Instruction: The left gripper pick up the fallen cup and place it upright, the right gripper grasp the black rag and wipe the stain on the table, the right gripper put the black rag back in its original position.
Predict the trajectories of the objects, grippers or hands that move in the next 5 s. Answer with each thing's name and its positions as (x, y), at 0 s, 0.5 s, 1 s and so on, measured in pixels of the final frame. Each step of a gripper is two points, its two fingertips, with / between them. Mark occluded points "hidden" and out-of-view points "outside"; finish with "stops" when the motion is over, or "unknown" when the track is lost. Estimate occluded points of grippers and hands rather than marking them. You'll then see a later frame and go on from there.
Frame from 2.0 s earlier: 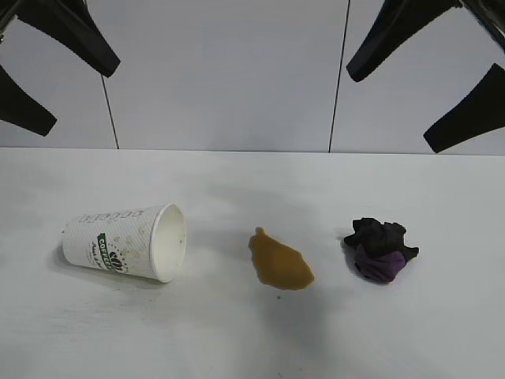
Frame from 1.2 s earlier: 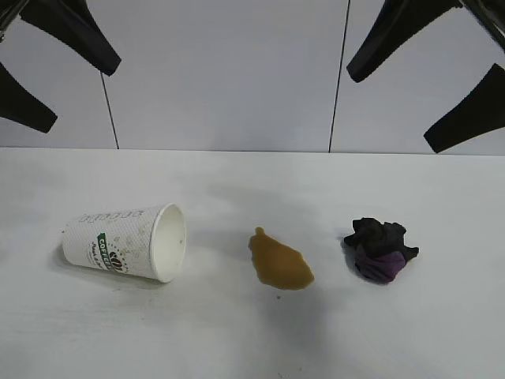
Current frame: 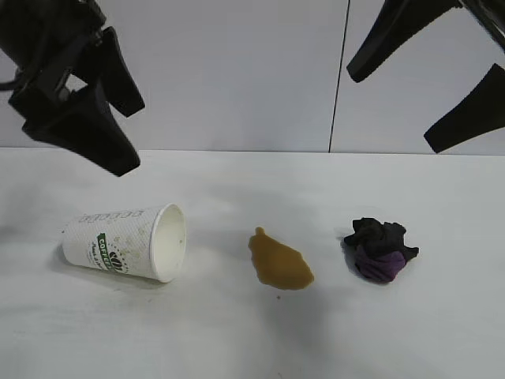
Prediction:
white paper coffee cup: (125, 242) (125, 242) (126, 245) (129, 241) (130, 240) (127, 190) (93, 110) (101, 113) (79, 160) (84, 192) (86, 196)
left gripper: (130, 169)/(136, 111) (109, 230)/(138, 158) (120, 278)/(162, 205) (134, 275)/(167, 211) (145, 276)/(172, 219) (152, 204)/(161, 159) (131, 88)/(118, 63) (133, 98)/(107, 72) (104, 145)/(83, 122) (109, 186)/(90, 154) (110, 191)/(93, 158)
right gripper: (351, 75)/(429, 144) (351, 75)/(429, 144) (358, 84)/(438, 147) (361, 87)/(440, 148) (365, 92)/(445, 149) (365, 90)/(444, 147) (364, 88)/(442, 144) (362, 85)/(440, 141) stops

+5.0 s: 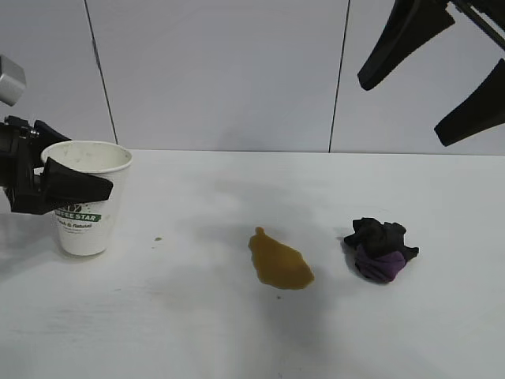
white paper coffee cup: (86, 197) (102, 204) (98, 207) stops
left gripper: (110, 192)/(93, 158) (113, 192)/(94, 159) (106, 215)/(84, 178) (80, 240)/(61, 205) outside outside outside outside outside outside outside
right gripper: (362, 83)/(440, 138) (361, 80)/(438, 134) (361, 78)/(436, 131) (361, 77)/(436, 131) (361, 78)/(436, 131) (361, 78)/(437, 131) (362, 80)/(439, 133) (366, 85)/(443, 135) (371, 97)/(447, 140) (381, 173)/(455, 192) (368, 219)/(436, 231)

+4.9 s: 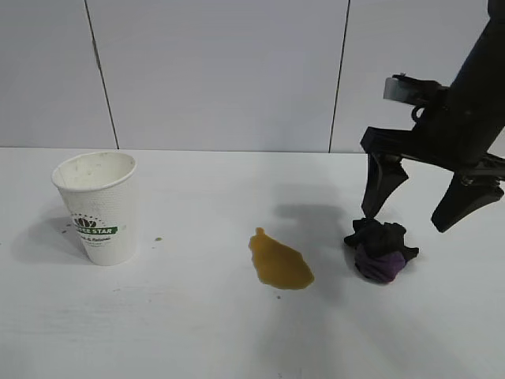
black and purple rag: (380, 249) (380, 249) (380, 249) (378, 249) (372, 241) (332, 200) (243, 213) (226, 266) (258, 274) (314, 258) (345, 269)
right gripper: (368, 214)/(436, 227) (368, 236)/(433, 243) (366, 238)/(429, 240) (371, 246)/(400, 247) (371, 241)/(387, 241) (332, 202)/(344, 205) (243, 216)/(255, 219) (226, 272)/(240, 273) (255, 278)/(269, 278) (314, 261)/(327, 261) (345, 272)/(359, 271)

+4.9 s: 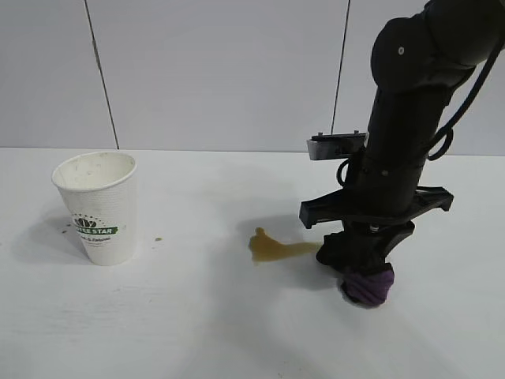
black and purple rag: (359, 268) (270, 273) (234, 255) (264, 249) (325, 242) (327, 262) (272, 262) (290, 259) (365, 243) (319, 229) (259, 229)
right gripper: (359, 271)/(373, 270) (270, 276)/(284, 277) (231, 258)/(244, 260) (262, 252)/(275, 254) (322, 244)/(335, 245) (326, 263)/(340, 264) (270, 264)/(284, 265) (289, 261)/(302, 261) (363, 244)/(377, 244) (316, 230)/(330, 231) (253, 233)/(267, 234)

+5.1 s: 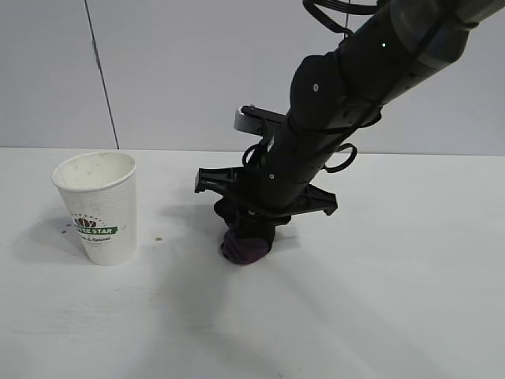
black and purple rag: (246, 231) (259, 247) (261, 218) (297, 215) (367, 229) (334, 242) (330, 244) stops
right gripper: (241, 235)/(254, 236) (255, 250)/(269, 250) (257, 220)/(270, 221) (294, 217)/(307, 217) (360, 227)/(380, 225) (309, 236)/(365, 231) (369, 189)/(432, 174) outside outside outside outside

